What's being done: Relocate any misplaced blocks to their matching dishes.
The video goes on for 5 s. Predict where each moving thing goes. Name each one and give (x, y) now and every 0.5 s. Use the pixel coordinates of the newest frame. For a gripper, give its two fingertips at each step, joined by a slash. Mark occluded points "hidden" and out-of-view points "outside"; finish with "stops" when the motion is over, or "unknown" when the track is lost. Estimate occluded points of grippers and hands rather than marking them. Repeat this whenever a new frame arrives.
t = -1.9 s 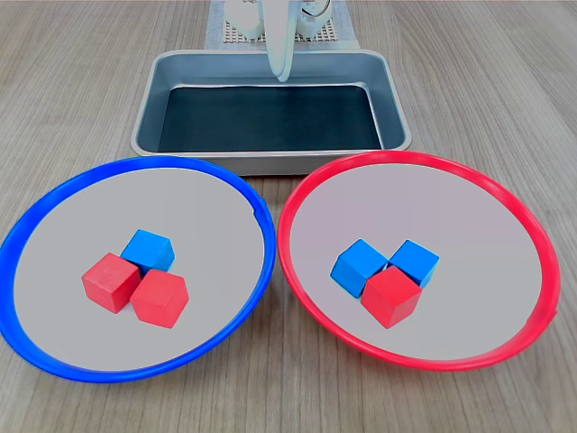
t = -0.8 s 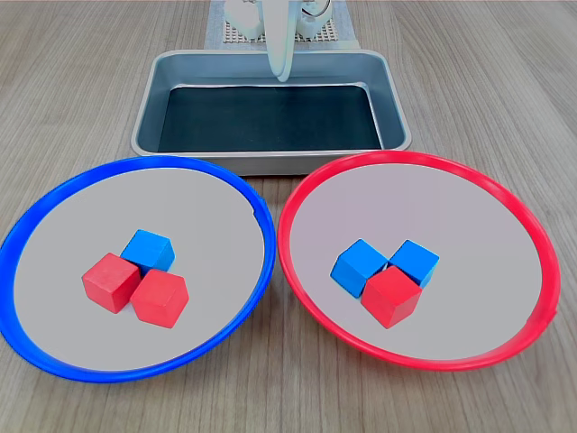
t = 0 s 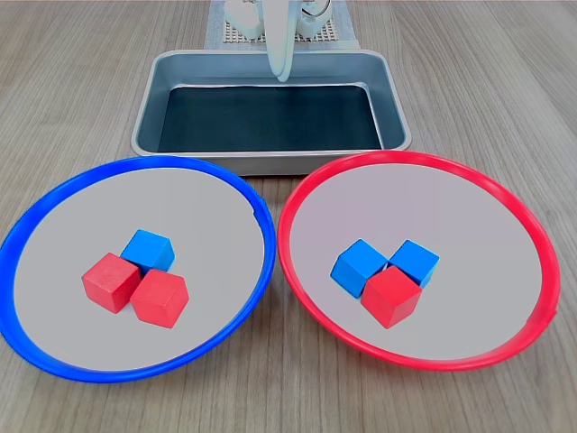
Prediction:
red block: (160, 299) (160, 299) (160, 299) (160, 299) (160, 299) (160, 299) (160, 299) (160, 299) (160, 299) (161, 286) (164, 223)
white robot gripper: (283, 79)/(278, 74) (284, 79)/(280, 74) outside (217, 108)/(214, 112) (164, 236)/(154, 251) (156, 254)/(134, 309) (142, 253)/(115, 314) (149, 262)/(119, 322) (155, 269)/(125, 326) (162, 263)/(133, 315) (173, 214)/(139, 251)

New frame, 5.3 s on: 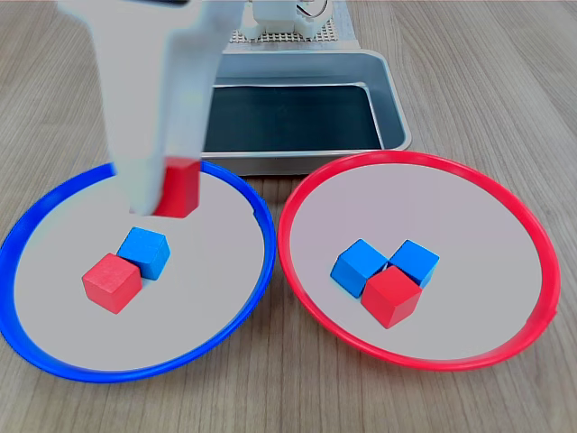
red block: (166, 185) (424, 212) (451, 262) (439, 286) (451, 281) (451, 281) (451, 281) (451, 281) (451, 281) (446, 289) (437, 301)
blue block: (413, 264) (413, 264) (413, 264) (412, 263) (410, 262) (410, 262) (410, 262) (410, 262) (410, 262) (410, 262) (397, 255)
white robot gripper: (179, 185)/(143, 212) (411, 208)/(441, 239) (435, 254)/(470, 292) (403, 281)/(443, 323) (393, 247)/(444, 283) (387, 189)/(444, 222) (369, 192)/(428, 224) (377, 196)/(445, 228) (396, 207)/(475, 240) (385, 225)/(449, 250) (369, 235)/(417, 250)

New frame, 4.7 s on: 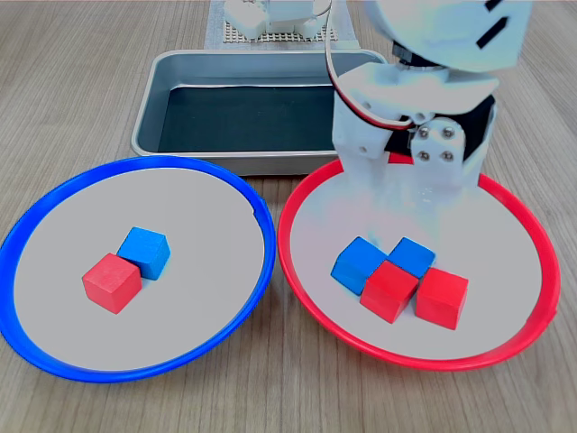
blue block: (410, 262) (389, 250) (329, 232) (270, 214) (211, 196) (199, 213) (189, 239) (186, 252) stops
blue block: (359, 265) (346, 258) stops
white robot gripper: (376, 233)/(426, 252) (365, 236)/(411, 249) (308, 222)/(348, 241) (252, 207)/(285, 232) (195, 192)/(222, 224) (181, 208)/(215, 237) (173, 219)/(227, 246) (154, 226)/(216, 253) (127, 232)/(182, 260) (99, 238)/(148, 267) (96, 251)/(137, 282)

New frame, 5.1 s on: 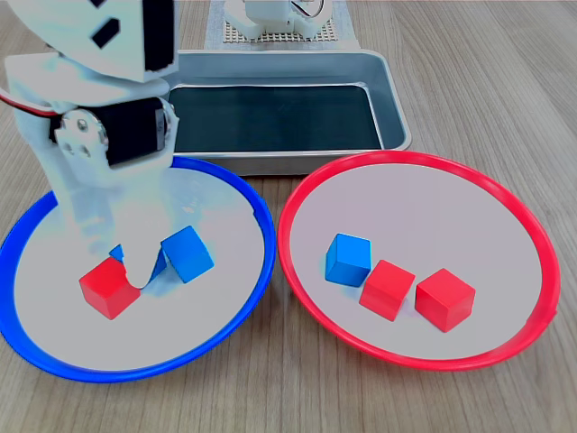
red block: (110, 288) (110, 288) (110, 288) (97, 281) (139, 263) (358, 216) (385, 228) (413, 240) (423, 250) (421, 258) (421, 258)
white robot gripper: (99, 254)/(138, 286) (105, 261)/(151, 301) (89, 273)/(131, 311) (82, 268)/(112, 309) (122, 249)/(153, 295) (331, 224)/(386, 243) (359, 232)/(415, 254) (386, 241)/(444, 265) (401, 225)/(476, 253) (408, 191)/(509, 226) (363, 204)/(399, 240)

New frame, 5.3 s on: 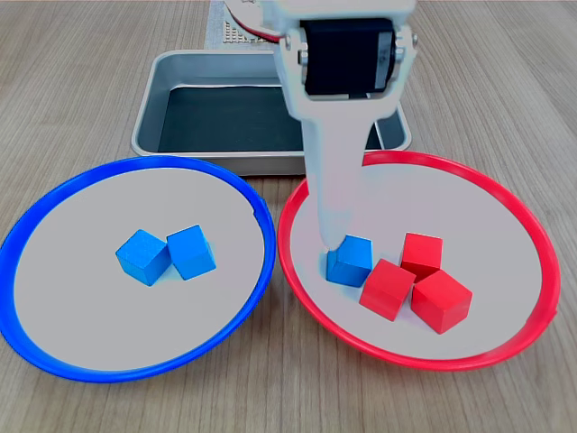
blue block: (349, 260) (349, 260) (349, 260) (349, 260) (351, 259) (354, 259) (361, 254) (371, 246) (263, 261) (156, 275) (139, 302)
white robot gripper: (336, 212)/(333, 248) (341, 224)/(338, 264) (346, 236)/(343, 280) (348, 242)/(345, 290) (348, 244)/(342, 290) (347, 245)/(339, 287) (353, 241)/(343, 281) (363, 235)/(352, 273) (258, 247)/(241, 286) (153, 260)/(129, 300) (144, 262)/(127, 317)

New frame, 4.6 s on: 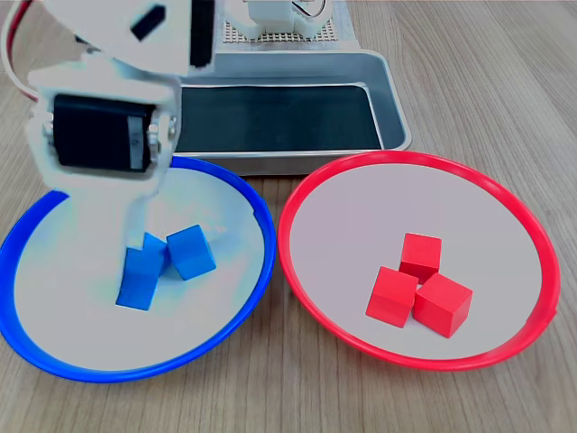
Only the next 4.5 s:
blue block: (134, 278) (140, 308) stops
white robot gripper: (132, 262)/(106, 302) (147, 262)/(133, 320) (185, 191)/(179, 216) (325, 32)/(332, 20) outside outside (295, 72)/(292, 65) (293, 84)/(290, 78) (290, 84)/(287, 78) (288, 84)/(285, 78)

